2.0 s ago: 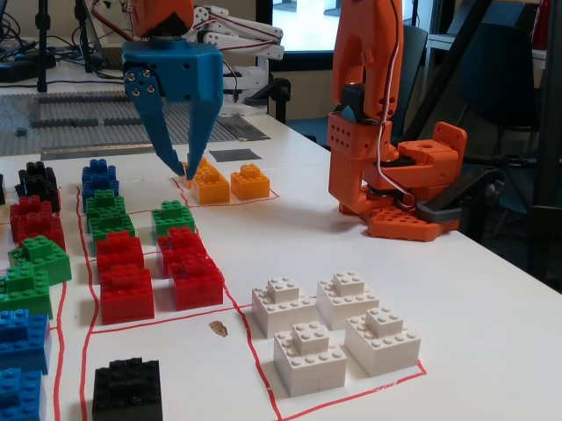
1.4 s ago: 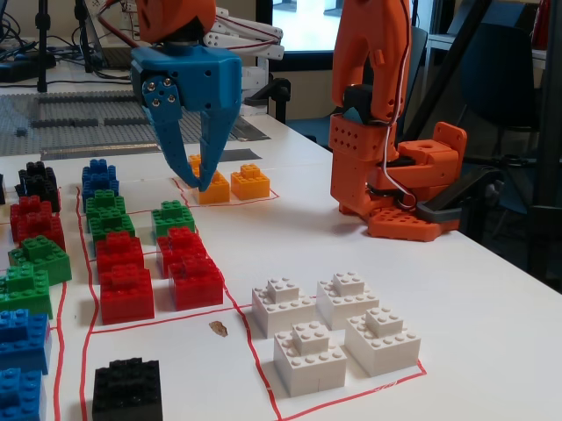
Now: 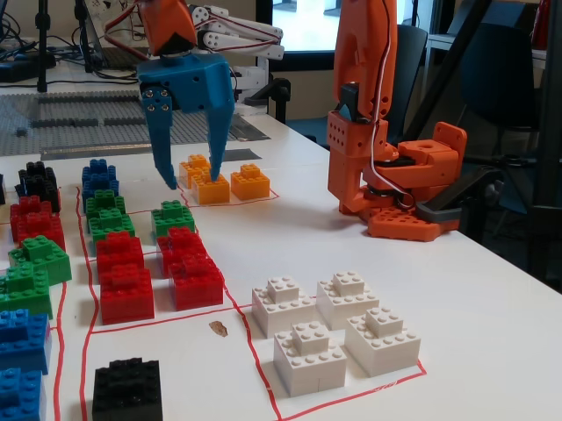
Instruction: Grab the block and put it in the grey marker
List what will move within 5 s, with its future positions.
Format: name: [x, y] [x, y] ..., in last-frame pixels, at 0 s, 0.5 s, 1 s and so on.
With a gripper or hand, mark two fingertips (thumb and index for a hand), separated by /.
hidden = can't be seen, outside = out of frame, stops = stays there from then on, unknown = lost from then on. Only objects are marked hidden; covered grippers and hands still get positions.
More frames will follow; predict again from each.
green block: [173, 220] [173, 220] [173, 220] [173, 220] [174, 220] [175, 214] [177, 205] [178, 196] [174, 139] [193, 98] [218, 103]
gripper: [211, 185]/[185, 189] [210, 189]/[155, 197] [202, 191]/[150, 198] [208, 205]/[160, 214] [213, 215]/[169, 225] [205, 216]/[161, 225] [208, 224]/[171, 232] [210, 221]/[185, 226] [186, 155]/[158, 156] [207, 117]/[183, 118] [228, 115]/[208, 117]

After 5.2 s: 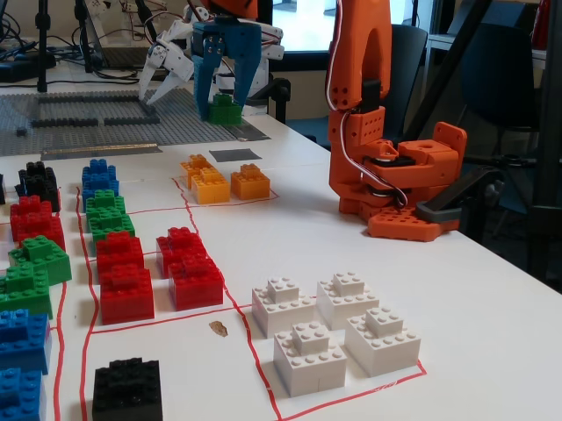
green block: [225, 110] [233, 121] [241, 133] [240, 142] [234, 145] stops
human hand: outside [487, 67]/[495, 75] [462, 83]/[473, 92] [452, 54]/[461, 65] [456, 64]/[463, 74] [463, 75]/[470, 83] [466, 76]/[473, 84] [469, 77]/[477, 85] [467, 78]/[475, 86] stops
gripper: [234, 120]/[215, 122] [235, 123]/[217, 124] [250, 136]/[234, 137] [250, 151]/[234, 152] [247, 150]/[222, 152] [251, 133]/[223, 136] [217, 118]/[210, 119] [180, 134]/[180, 134] [183, 151]/[183, 151] [181, 160]/[181, 160] [185, 165]/[185, 165]

